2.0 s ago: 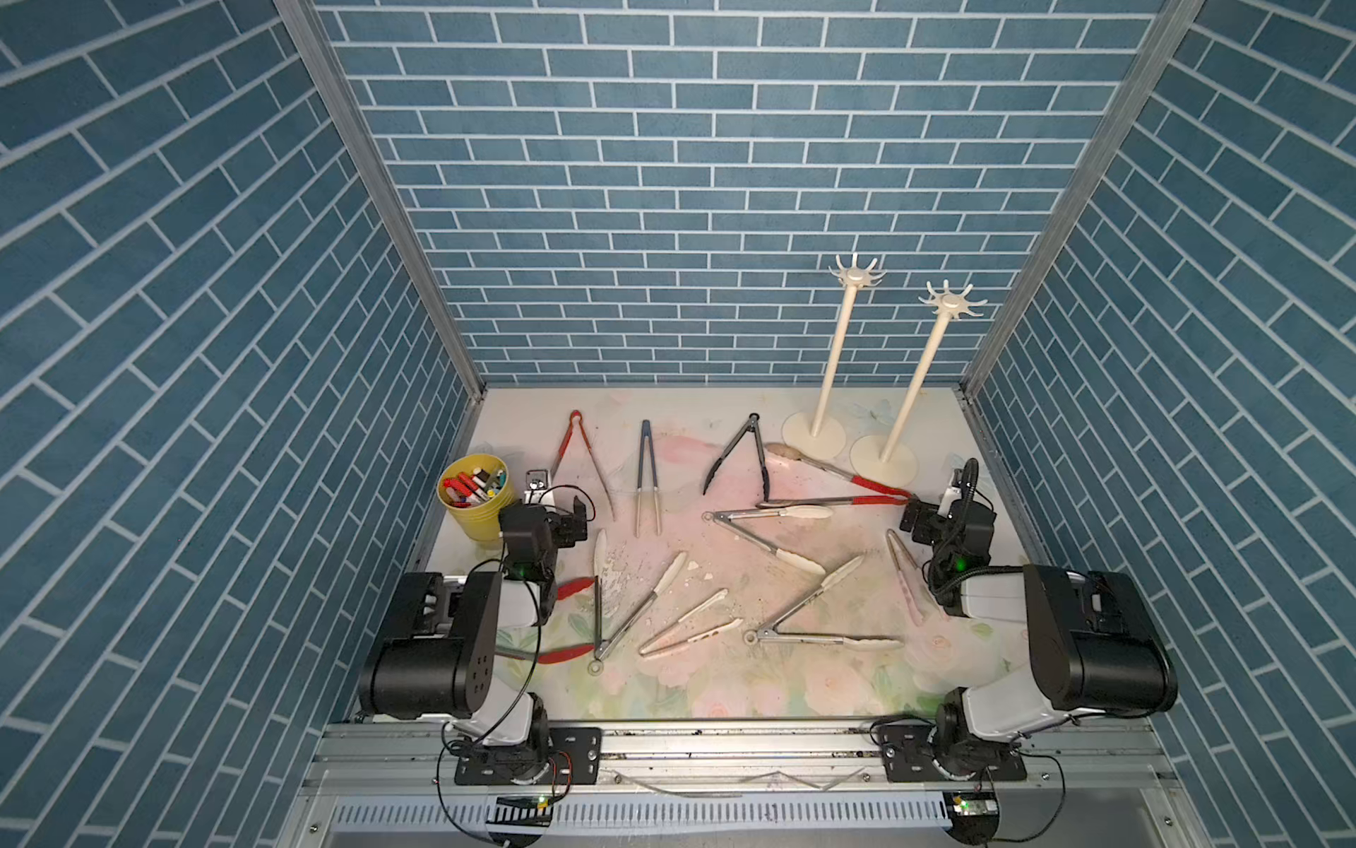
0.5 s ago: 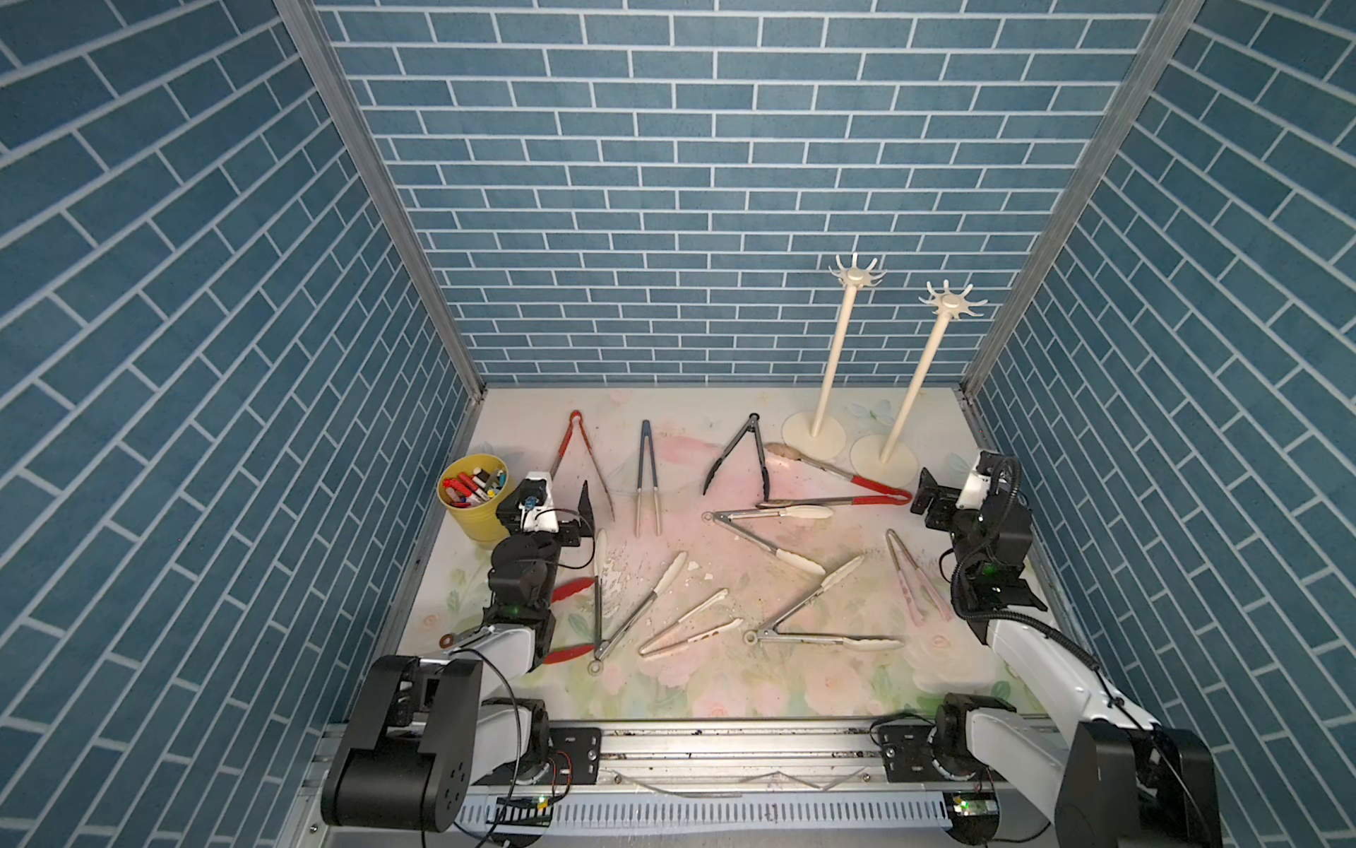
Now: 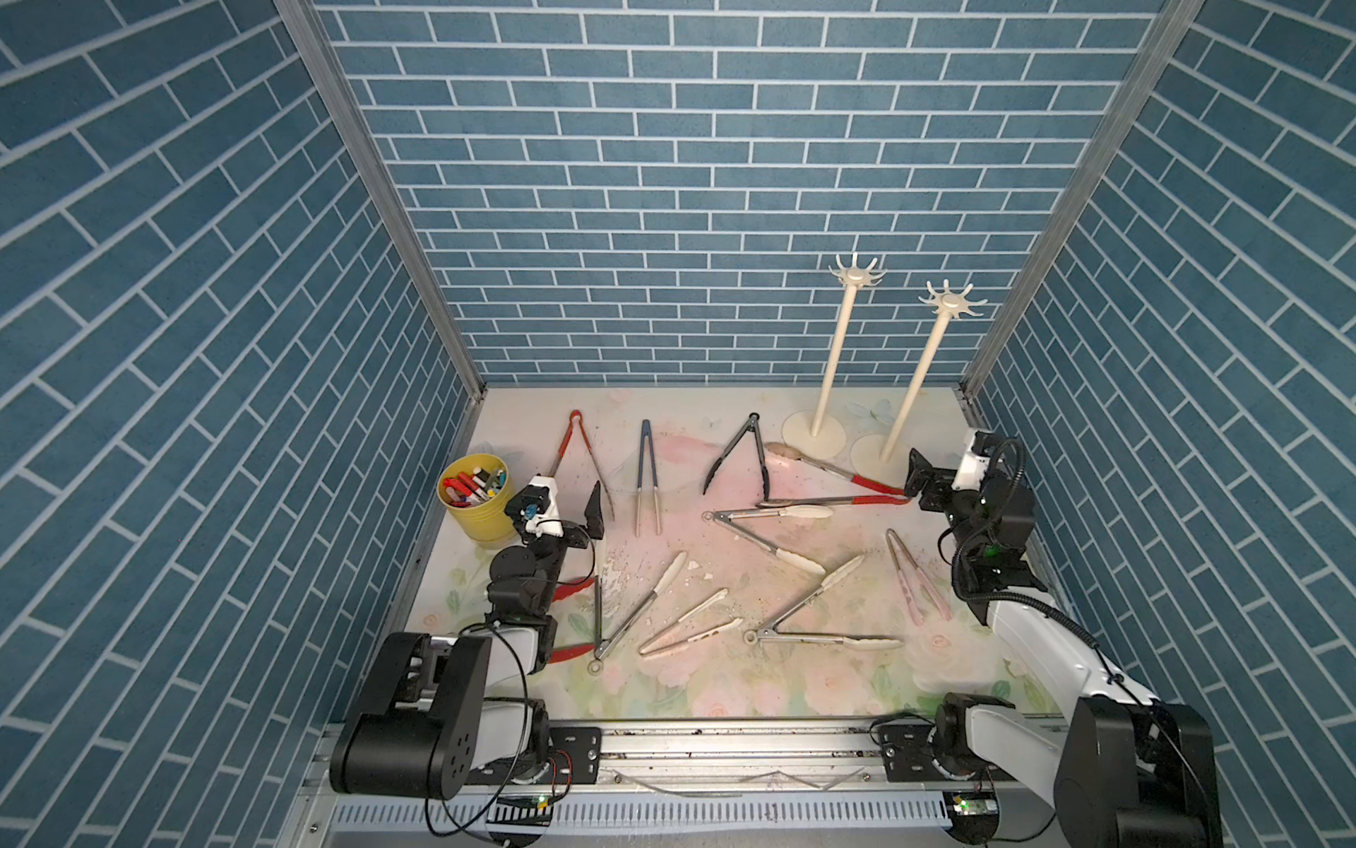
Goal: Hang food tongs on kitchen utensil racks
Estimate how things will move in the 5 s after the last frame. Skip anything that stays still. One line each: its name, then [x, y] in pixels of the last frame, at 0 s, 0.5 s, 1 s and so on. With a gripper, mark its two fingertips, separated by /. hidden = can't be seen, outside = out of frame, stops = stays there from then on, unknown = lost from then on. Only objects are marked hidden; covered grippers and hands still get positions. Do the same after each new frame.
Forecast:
cream utensil rack: [913, 388] [913, 388] [913, 388] [913, 388] [913, 388] [914, 387] [915, 387] [921, 384] [927, 377] [903, 372] [854, 382]
robot's left gripper: [542, 477]/[599, 484] [565, 456]/[618, 469] [578, 446]/[628, 466] [588, 452]/[636, 474] [590, 453]/[637, 475] [592, 454]/[638, 477] [592, 455]/[639, 477] [593, 456]/[639, 478] [593, 456]/[639, 478] [591, 457]/[637, 477] [579, 457]/[626, 472]
robot's right gripper: [913, 451]/[966, 457] [904, 415]/[948, 416] [910, 377]/[942, 376] [919, 363]/[946, 362] [917, 357]/[937, 357] [917, 359]/[927, 358] [916, 359]/[926, 359] [923, 356]/[933, 355] [933, 348]/[944, 347] [935, 336]/[947, 334] [841, 363]/[851, 358]

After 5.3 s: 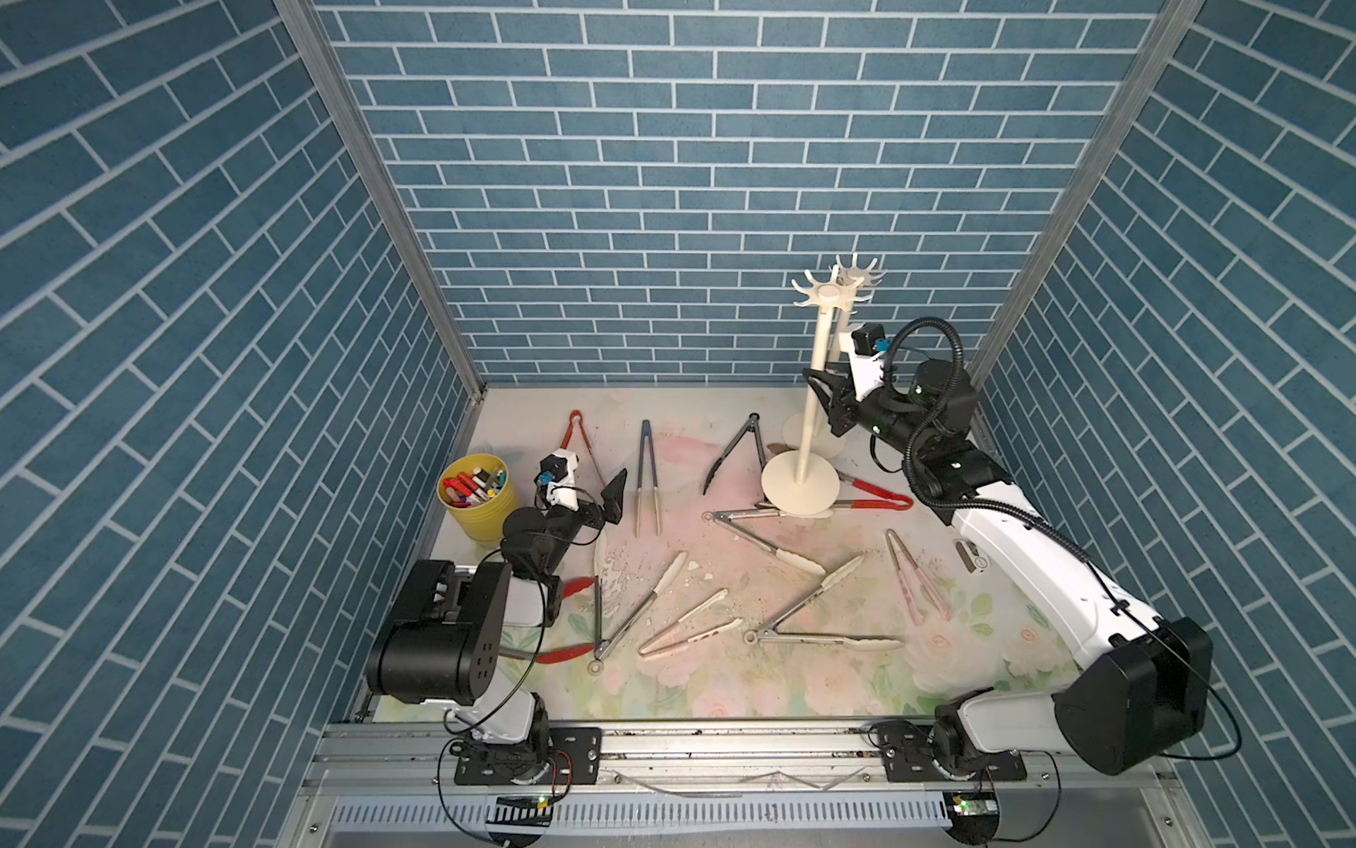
cream utensil rack: [814, 396] [752, 392] [706, 393] [671, 399] [647, 411] [641, 417] [652, 420] stops
blue tongs with cream tips: [646, 475] [646, 475] [646, 475] [646, 475] [639, 476] [621, 480] stops
robot's left gripper: [577, 458]/[624, 471] [567, 459]/[615, 469] [564, 461]/[611, 469] [556, 463]/[603, 469] [551, 464]/[599, 470] [549, 463]/[597, 469] [549, 463]/[597, 469] [555, 465]/[601, 470] [561, 456]/[604, 452] [560, 473]/[605, 461] [568, 477]/[603, 467]
robot's right gripper: [804, 370]/[812, 364] [734, 368]/[742, 361] [683, 368]/[691, 360] [648, 381]/[655, 373] [622, 396]/[628, 388] [618, 397]/[625, 390] [631, 398]/[639, 391] [655, 400]/[664, 394] [681, 421]/[709, 401] [707, 459]/[744, 427] [736, 496]/[773, 456]

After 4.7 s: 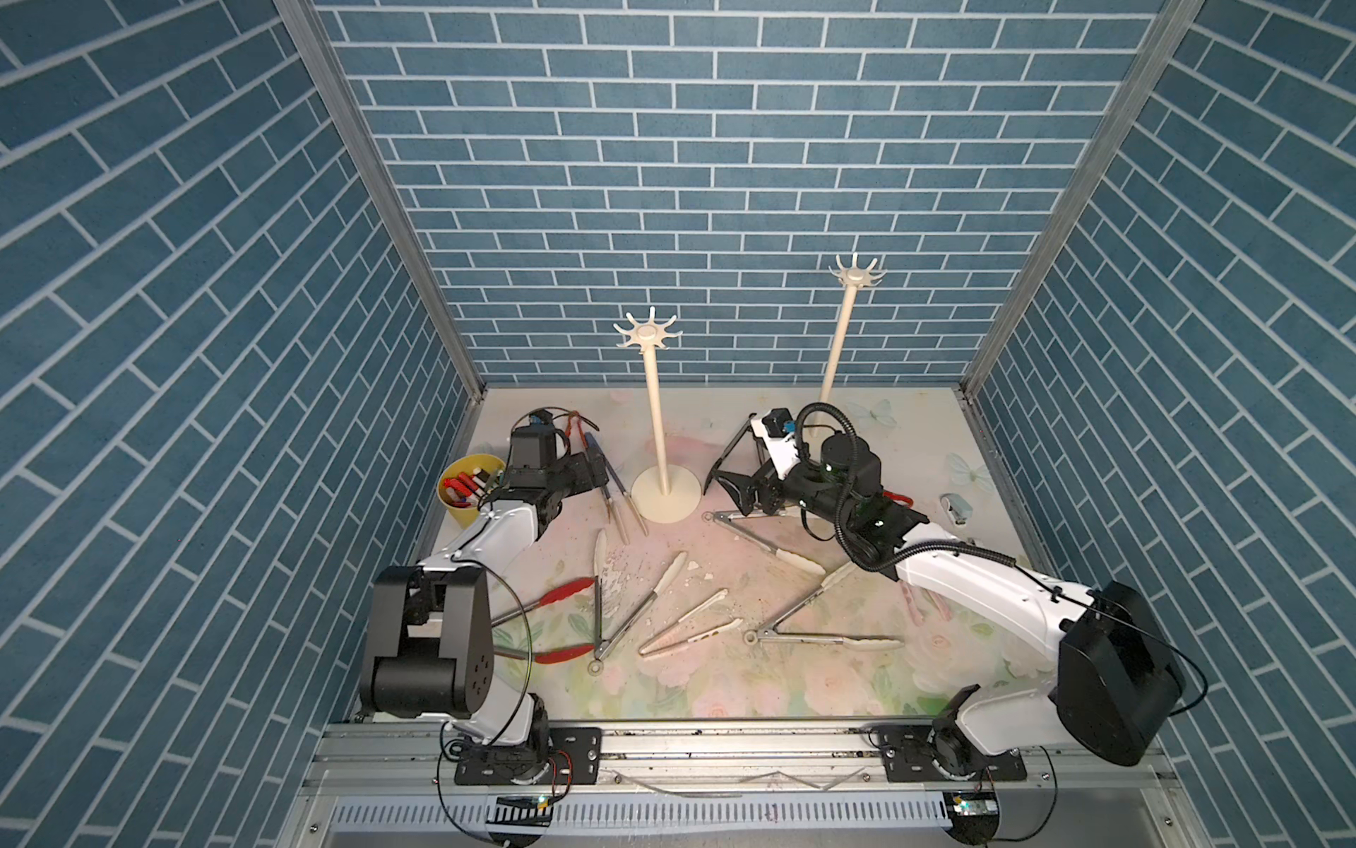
red-handled steel tongs: [576, 460] [576, 460] [576, 460] [576, 460] [578, 457] [579, 437] [583, 393] [588, 380] [593, 388] [597, 396] [618, 399]
robot's left gripper: [558, 471]/[603, 458] [572, 480]/[605, 471] [578, 472]/[602, 467] [586, 477]/[600, 474] [594, 476]/[596, 476] [592, 458]/[594, 458] [598, 431]/[601, 431] [588, 425]/[590, 425] [610, 446]/[613, 447] [618, 456]/[620, 456] [607, 466]/[636, 472]
robot's right gripper: [716, 472]/[753, 437] [745, 505]/[780, 463] [774, 534]/[808, 489] [792, 555]/[826, 509] [796, 548]/[831, 502] [793, 545]/[829, 498] [789, 540]/[827, 496] stops

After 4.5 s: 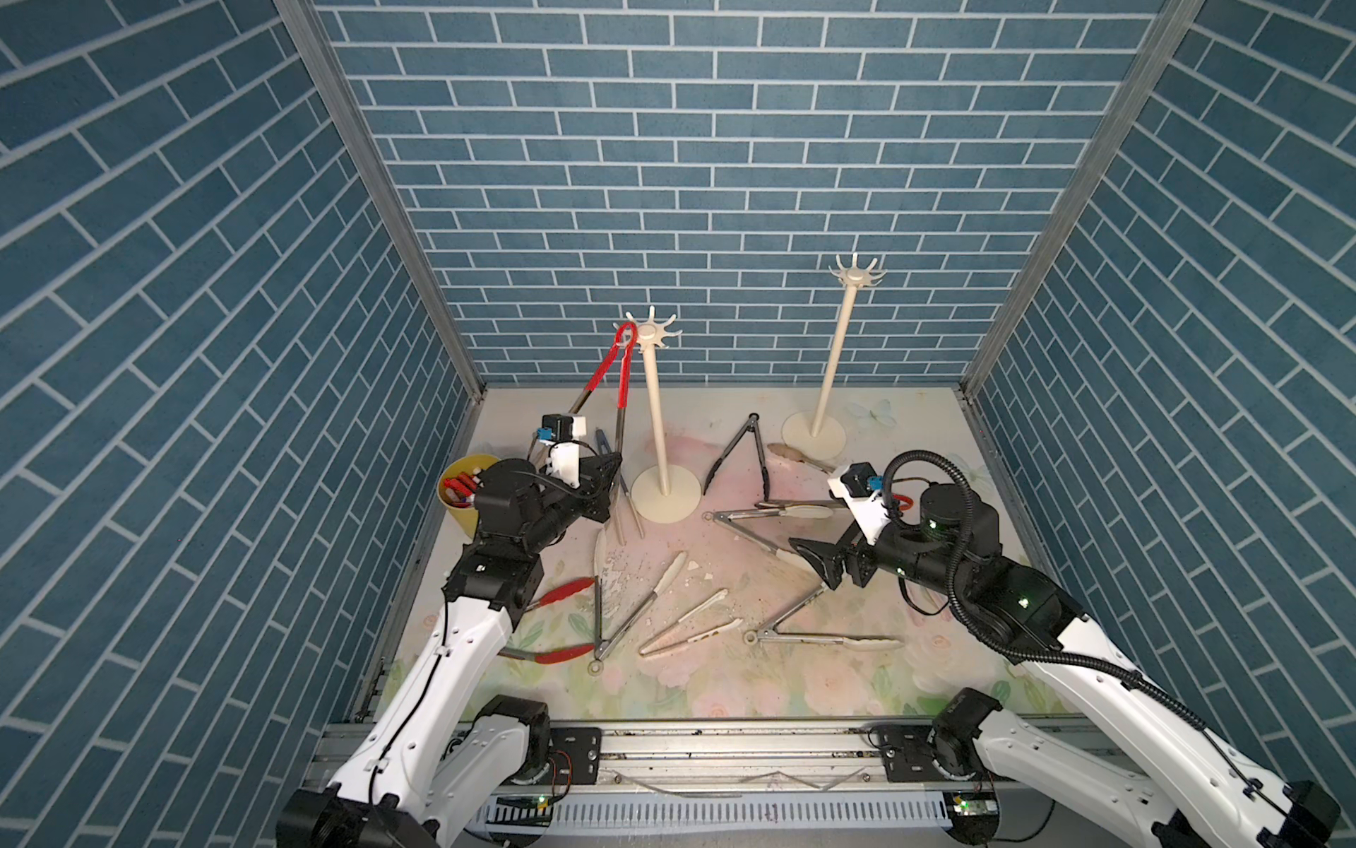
red-handled steel tongs: [597, 396] [618, 399] [638, 401] [644, 409] [650, 405] [631, 415] stops
robot's left gripper: [618, 456]/[620, 456] [607, 466]/[636, 472] [580, 465]/[625, 466] [564, 481]/[607, 475] [563, 491]/[599, 483] [570, 497]/[601, 489] [576, 503]/[602, 495] [583, 501]/[606, 494] [596, 505]/[618, 498] [601, 509]/[617, 504] [598, 508]/[602, 507]

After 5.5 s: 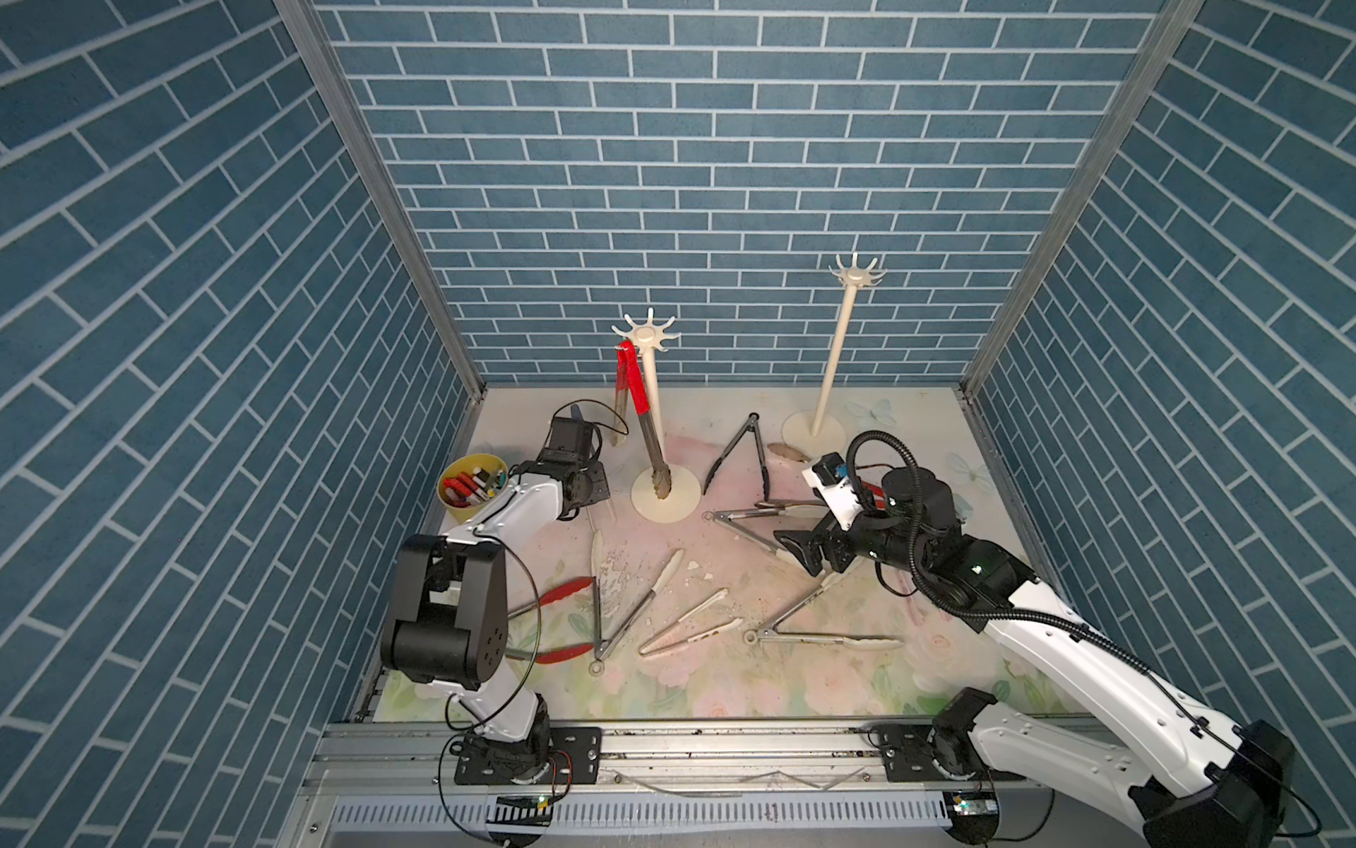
blue tongs with cream tips: [585, 466] [564, 447] [530, 409] [545, 392] [574, 397] [616, 405] [636, 409] [614, 407] [622, 409] stops
robot's left gripper: [582, 489]/[587, 487] [558, 474]/[562, 472] [533, 455]/[538, 454] [539, 447]/[545, 447] [559, 451]/[565, 452] [597, 465]/[604, 467] [609, 460]/[616, 461] [590, 463]/[596, 463] [606, 467]/[612, 468] stops

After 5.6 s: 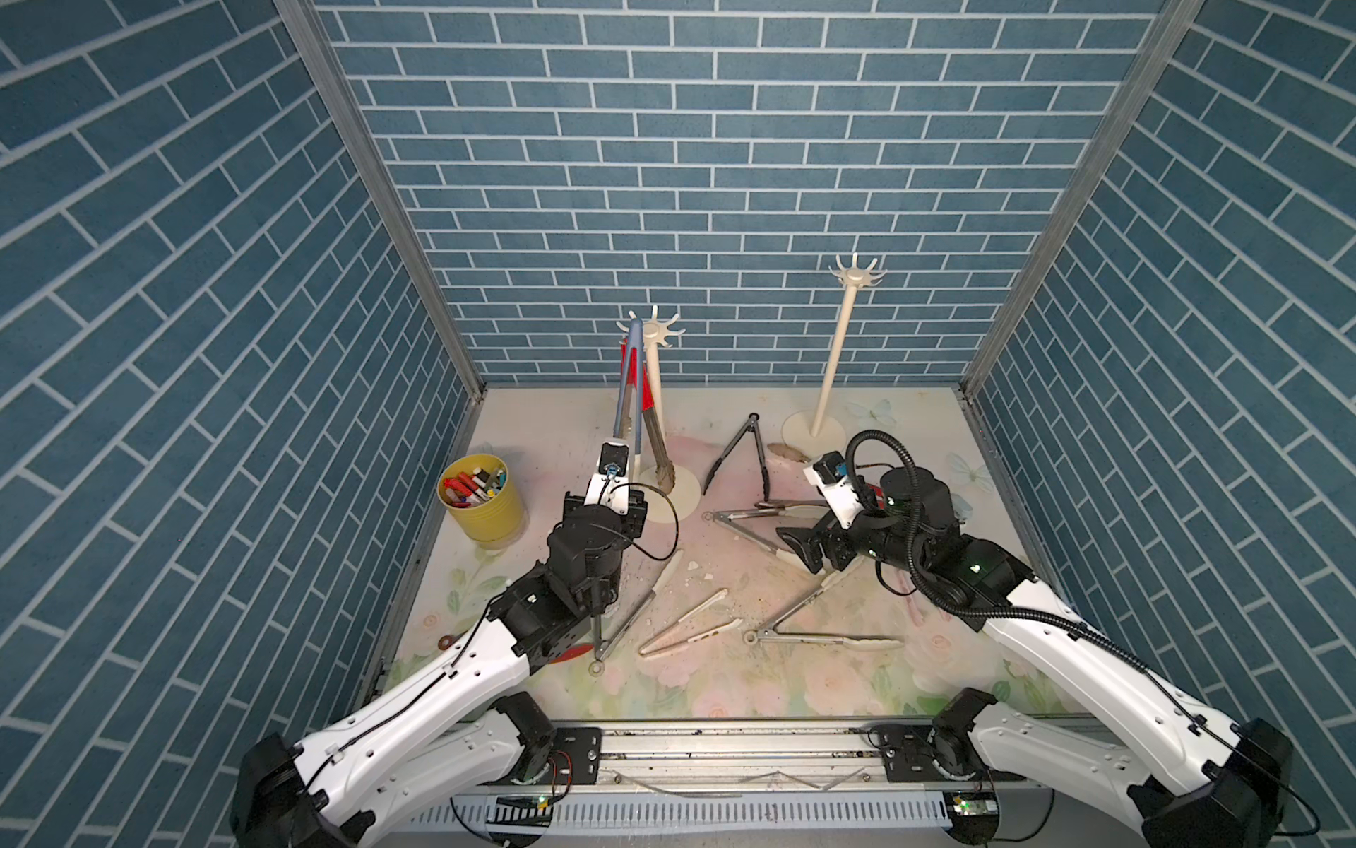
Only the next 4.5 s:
robot's left gripper: [610, 461]/[616, 462] [620, 463]/[626, 464] [607, 455]/[613, 455] [617, 455]/[623, 456] [617, 450]/[623, 451] [620, 464]/[626, 464] [623, 462]/[632, 464] [614, 428]/[626, 430] [609, 382]/[618, 383] [615, 352]/[621, 353]

